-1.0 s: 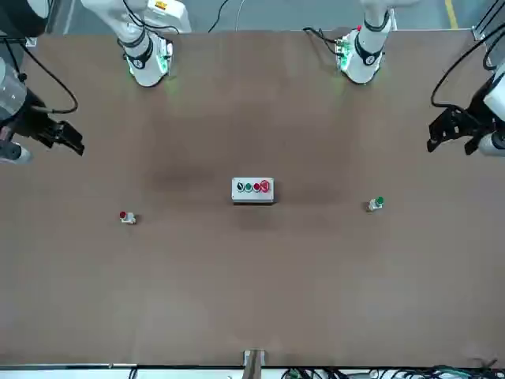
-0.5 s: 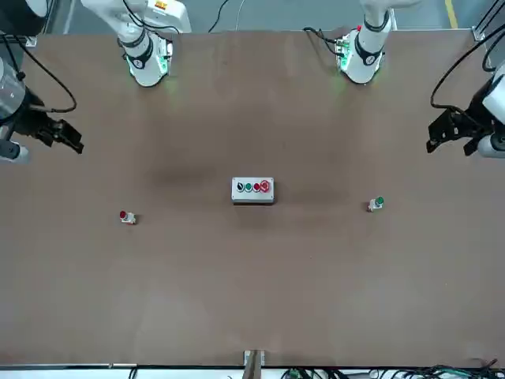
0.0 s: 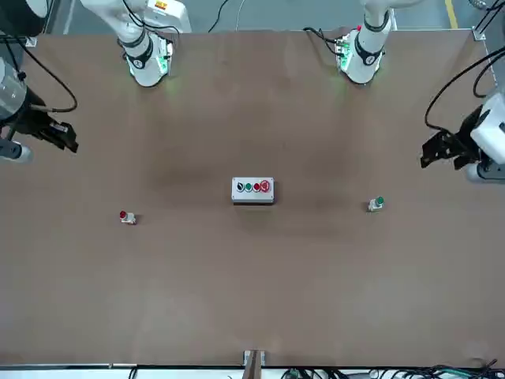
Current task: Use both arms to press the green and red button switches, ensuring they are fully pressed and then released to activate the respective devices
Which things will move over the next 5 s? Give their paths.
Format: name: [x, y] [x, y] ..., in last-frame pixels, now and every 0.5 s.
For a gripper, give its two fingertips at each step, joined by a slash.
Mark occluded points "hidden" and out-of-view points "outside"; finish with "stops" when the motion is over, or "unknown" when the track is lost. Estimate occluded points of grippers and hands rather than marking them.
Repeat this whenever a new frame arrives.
left gripper: [75, 152]/[77, 146] [80, 173]/[81, 168] [95, 210]/[97, 206] [107, 223]/[109, 220] [110, 223]/[112, 220] [115, 223]/[116, 220] [118, 221]/[119, 218] [121, 220]/[122, 216] stops
right gripper: [423, 167]/[421, 161] [411, 181]/[410, 175] [405, 193]/[403, 188] [395, 193]/[394, 189] [391, 195]/[389, 191] [385, 198]/[384, 194] [383, 199]/[382, 195] [381, 199]/[380, 196] [380, 201]/[379, 197] stops

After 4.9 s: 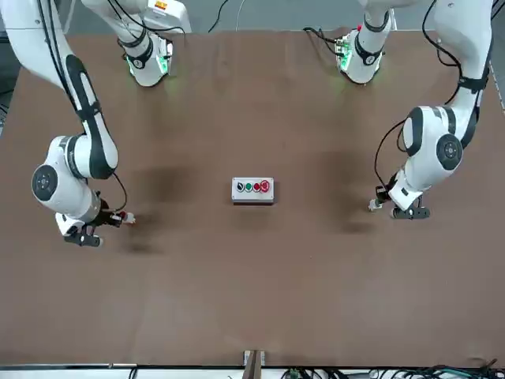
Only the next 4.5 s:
left gripper: [123, 219]/[125, 216] [119, 223]/[120, 220] [114, 227]/[116, 224] [117, 230]/[118, 225] [110, 231]/[112, 225] [96, 212]/[99, 205] [92, 194]/[94, 188] [89, 183]/[92, 176] [89, 178]/[91, 170] [88, 171]/[90, 163]
right gripper: [380, 203]/[378, 199] [380, 204]/[378, 200] [380, 204]/[378, 200] [380, 205]/[378, 201] [380, 205]/[378, 201] [380, 203]/[378, 199] [381, 202]/[379, 198] [390, 200]/[389, 196] [410, 192]/[409, 186] [421, 186]/[419, 178]

